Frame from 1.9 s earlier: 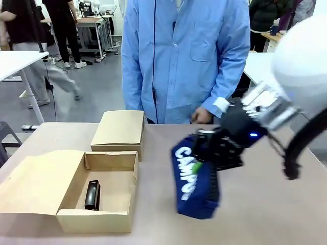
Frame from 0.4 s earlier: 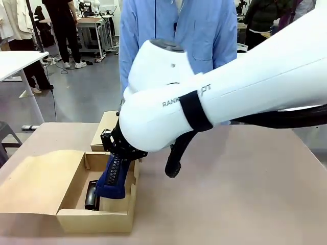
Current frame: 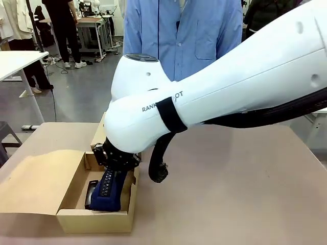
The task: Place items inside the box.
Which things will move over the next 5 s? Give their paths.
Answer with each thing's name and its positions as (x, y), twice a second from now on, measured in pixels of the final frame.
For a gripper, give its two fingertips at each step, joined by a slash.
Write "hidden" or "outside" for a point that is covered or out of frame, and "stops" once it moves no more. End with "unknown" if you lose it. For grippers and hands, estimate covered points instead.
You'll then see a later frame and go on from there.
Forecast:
robot's right gripper: (113, 178)/(111, 177) (116, 186)/(114, 186) (124, 188)/(104, 182) (127, 188)/(100, 180) (123, 181)/(95, 171) (143, 140)/(119, 115) (138, 144)/(113, 122) (154, 120)/(134, 88) (286, 91)/(301, 39) outside outside

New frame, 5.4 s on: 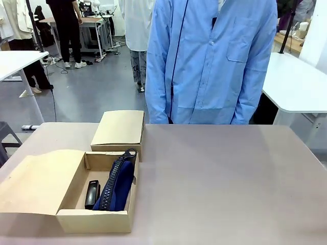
cardboard box with hinged lid: (77, 190) (77, 190) (77, 190) (77, 190) (77, 190) (77, 190) (77, 190) (76, 187) (81, 183) (90, 180) (96, 184)
robot's left gripper: outside outside (16, 129)/(31, 130) (16, 144)/(30, 138) (17, 166)/(25, 143) outside (9, 182)/(14, 165) (24, 181)/(36, 163) (19, 166)/(38, 146) (49, 165)/(71, 145) (103, 183)/(116, 164)

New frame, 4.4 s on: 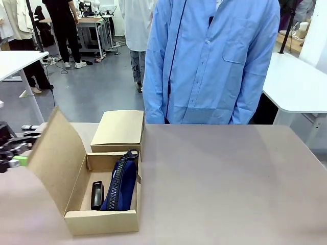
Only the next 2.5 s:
cardboard box with hinged lid: (88, 179) (94, 183) (100, 187) (106, 190) stops
robot's left gripper: (38, 164)/(61, 144) (97, 179)/(111, 160) (108, 187)/(120, 168) (65, 154)/(83, 144) (4, 139)/(26, 153) (7, 135)/(29, 146)

